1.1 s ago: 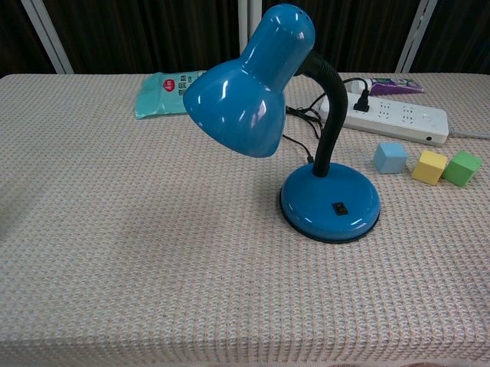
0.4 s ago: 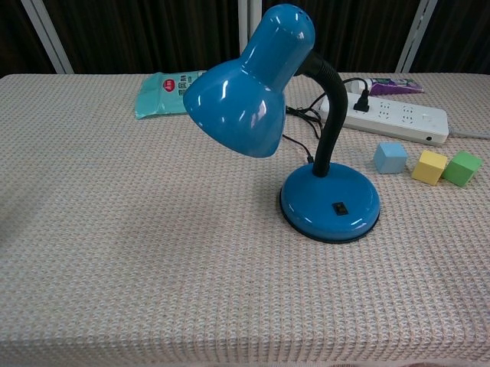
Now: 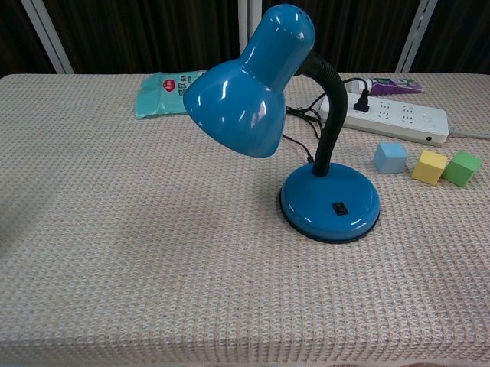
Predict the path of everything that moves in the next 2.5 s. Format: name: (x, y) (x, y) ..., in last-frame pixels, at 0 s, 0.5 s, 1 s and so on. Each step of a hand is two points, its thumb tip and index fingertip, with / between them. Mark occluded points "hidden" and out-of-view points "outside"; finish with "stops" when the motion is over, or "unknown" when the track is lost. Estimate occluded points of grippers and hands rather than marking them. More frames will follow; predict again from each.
right robot hand: outside (452, 258)/(403, 164) (406, 260)/(359, 188) (385, 263)/(335, 203) (393, 250)/(345, 184) (406, 221)/(363, 147)

